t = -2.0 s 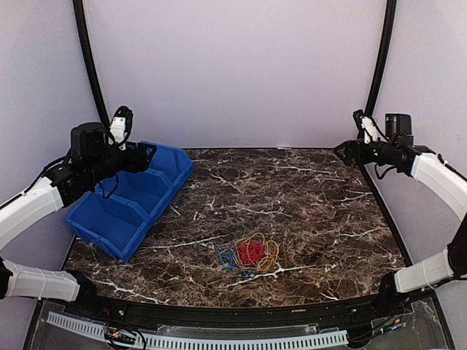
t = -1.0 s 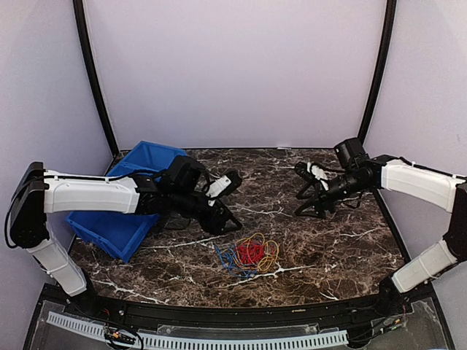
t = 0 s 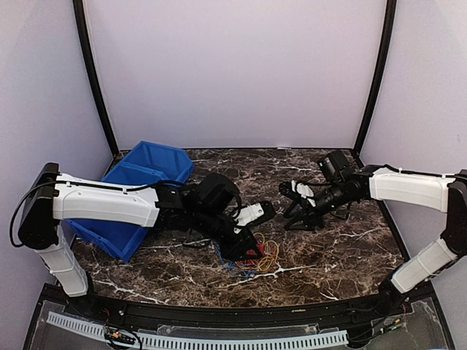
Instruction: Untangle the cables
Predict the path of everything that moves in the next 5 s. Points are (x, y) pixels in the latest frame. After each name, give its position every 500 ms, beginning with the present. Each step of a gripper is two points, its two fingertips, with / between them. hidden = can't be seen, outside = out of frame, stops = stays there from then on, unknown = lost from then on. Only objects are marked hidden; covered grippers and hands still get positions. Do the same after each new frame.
red cable: (250, 252) (250, 252) (248, 252) (245, 246) (241, 245) (235, 227) (230, 177) (238, 178) (240, 191) (237, 193) (220, 138)
red cable: (250, 253) (250, 253) (250, 252) (247, 249) (244, 249) (243, 243) (252, 231) (267, 222) (271, 220) (269, 221) (275, 222)
red cable: (251, 254) (251, 254) (251, 254) (248, 251) (245, 251) (245, 245) (254, 234) (270, 226) (273, 223) (273, 226) (279, 226)
yellow cable: (259, 253) (259, 253) (259, 253) (254, 250) (250, 251) (248, 246) (256, 238) (269, 227) (271, 224) (273, 225) (277, 224)
blue cable: (233, 261) (233, 261) (233, 261) (233, 260) (232, 260) (228, 253) (236, 241) (247, 233) (249, 231) stops
robot's left gripper: (255, 243)/(260, 256) (249, 248)/(253, 258) (250, 244)/(250, 245) (237, 230)/(238, 231) (229, 221)/(230, 221) (228, 195)/(228, 196) (209, 87)/(210, 88) (212, 115)/(213, 115) (230, 157)/(231, 157) (221, 152)/(222, 152) (184, 67)/(185, 67)
robot's right gripper: (285, 229)/(285, 217) (286, 230)/(285, 219) (285, 231)/(285, 218) (260, 226)/(261, 209) (233, 244)/(237, 226) (234, 239)/(236, 234) (248, 227)/(251, 223) (268, 212)/(272, 207) (266, 204)/(270, 189) (251, 224)/(254, 213) (257, 220)/(259, 217)

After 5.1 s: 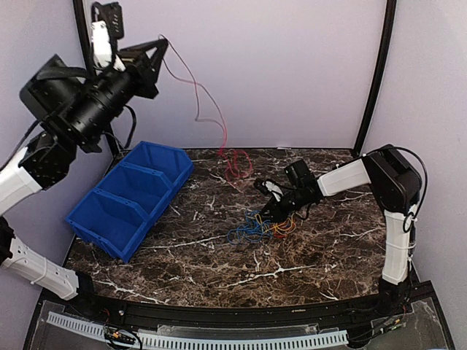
red cable: (217, 129) (143, 114) (173, 168) (155, 174) (163, 158) (174, 138) (178, 136) (167, 146) (163, 140) (157, 108) (160, 125)
robot's left gripper: (163, 41)/(164, 41) (91, 3)/(92, 3) (155, 74)/(156, 74) (172, 92)/(173, 93) (176, 75)/(177, 75) (182, 57)/(183, 57) (168, 64)/(169, 64) (158, 88)/(159, 88) (147, 88)/(148, 88) (148, 36)/(149, 36) (152, 49)/(152, 49)
robot's right gripper: (259, 219)/(261, 216) (258, 218)/(262, 213) (265, 197)/(270, 189) (295, 184)/(301, 176) (318, 190)/(326, 181) (318, 189)/(326, 181) (320, 189)/(328, 181) (323, 189)/(331, 182) (325, 189)/(333, 181) (323, 193)/(331, 186) (323, 193)/(330, 186)

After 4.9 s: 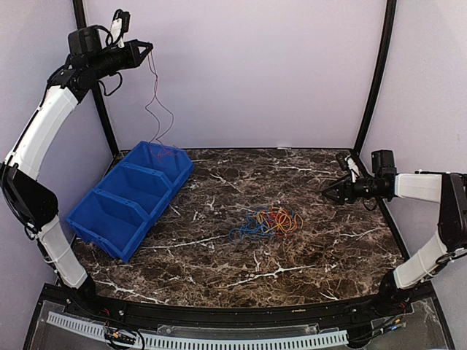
red cable: (160, 124) (161, 135) (164, 142) (160, 138) (156, 134) (157, 137) (158, 149) (153, 158) (155, 164) stops
robot's left gripper: (152, 47)/(152, 47) (155, 70)/(156, 70) (154, 77)/(155, 77) (152, 53)/(153, 53) (148, 54)/(149, 54) (150, 67)/(150, 67) (148, 95)/(149, 95) (147, 123)/(147, 123) (159, 150)/(159, 150) (160, 154)/(161, 154) (143, 149)/(153, 148)
robot's right gripper: (323, 193)/(331, 186) (322, 193)/(330, 187) (322, 195)/(330, 188) (322, 196)/(329, 190) (322, 196)/(329, 190) (322, 197)/(329, 190) (321, 200)/(328, 194) stops

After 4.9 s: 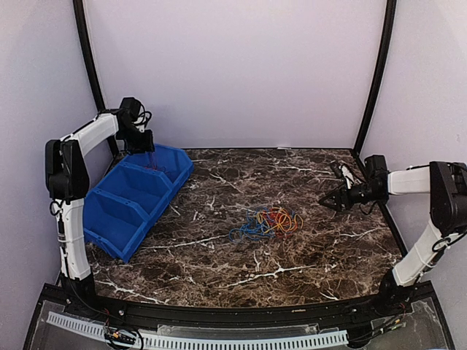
red cable: (156, 166) (167, 170) hidden (167, 170) stops
robot's left gripper: (145, 152)/(154, 150) (142, 127)/(155, 127) (212, 173)/(221, 178) (249, 216)/(255, 218) (265, 212)/(270, 212) (258, 216)/(266, 215) (252, 217)/(260, 217) (250, 221)/(258, 221) (261, 197)/(269, 200) (266, 200)/(272, 203) (271, 200)/(271, 201)
robot's right gripper: (320, 202)/(328, 196) (327, 186)/(334, 177) (313, 204)/(317, 195) (297, 220)/(298, 212) (291, 214)/(293, 205) (279, 217)/(281, 209) (275, 217)/(276, 211) (276, 209)/(276, 209) (278, 198)/(278, 198) stops

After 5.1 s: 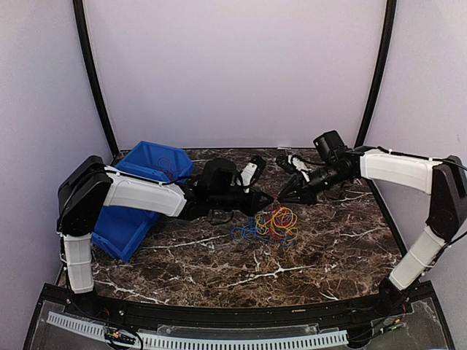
red cable: (277, 217) (277, 217) (262, 216) (245, 148) (259, 188) (255, 176) (246, 153) (240, 143) (237, 157) (236, 173) (224, 164)
red cable: (278, 225) (277, 226) (264, 226) (248, 163) (259, 206) (263, 212) stops
yellow cable: (277, 222) (275, 225) (263, 230) (251, 168) (263, 209) (264, 213) (260, 212) (258, 212) (258, 215) stops
blue cable: (255, 230) (255, 231) (247, 232) (244, 185) (250, 224) (249, 224) (244, 219) (241, 216) (243, 218) stops
robot's left gripper: (271, 200)/(272, 200) (270, 202)/(271, 202) (253, 188)/(254, 188) (235, 110)/(236, 110) (257, 147)/(257, 147) (258, 159)/(259, 159) (255, 143)/(255, 143) (185, 21)/(186, 20) (202, 65)/(202, 65) (222, 134)/(222, 134) (194, 106)/(195, 107)
robot's right gripper: (279, 201)/(279, 198) (277, 206)/(278, 199) (273, 220)/(274, 217) (277, 223)/(278, 220) (286, 175)/(292, 160) (256, 197)/(260, 184) (251, 201)/(252, 200) (264, 202)/(264, 202) (274, 196)/(275, 195) (262, 181)/(266, 170) (233, 209)/(237, 197)

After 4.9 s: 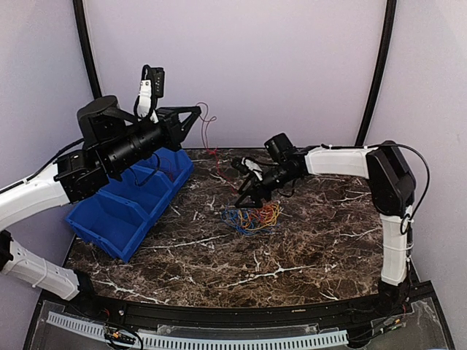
red cable: (228, 169) (196, 132) (121, 83) (235, 174) (236, 221) (230, 232) (229, 234) (231, 237) (237, 241) (244, 243) (245, 244)
red cable: (263, 214) (265, 214) (293, 213) (311, 210) (315, 211) stops
yellow cable: (258, 217) (260, 217) (293, 215) (311, 211) stops
blue cable: (242, 220) (242, 221) (275, 217) (295, 209) (300, 211) stops
robot's left gripper: (199, 110)/(199, 110) (146, 47)/(147, 47) (81, 3)/(82, 3) (216, 109)/(217, 109) (220, 191)/(221, 191) (203, 205)/(203, 205) (200, 210)/(201, 210) (196, 216)/(201, 215) (209, 221)/(216, 222) (212, 239)/(221, 239) (216, 239)/(224, 247)
robot's right gripper: (236, 207)/(239, 194) (233, 220)/(237, 212) (265, 212)/(270, 205) (291, 194)/(299, 185) (273, 215)/(276, 199) (256, 237)/(259, 221) (239, 239)/(239, 223) (244, 234)/(244, 233) (251, 236)/(251, 235) stops

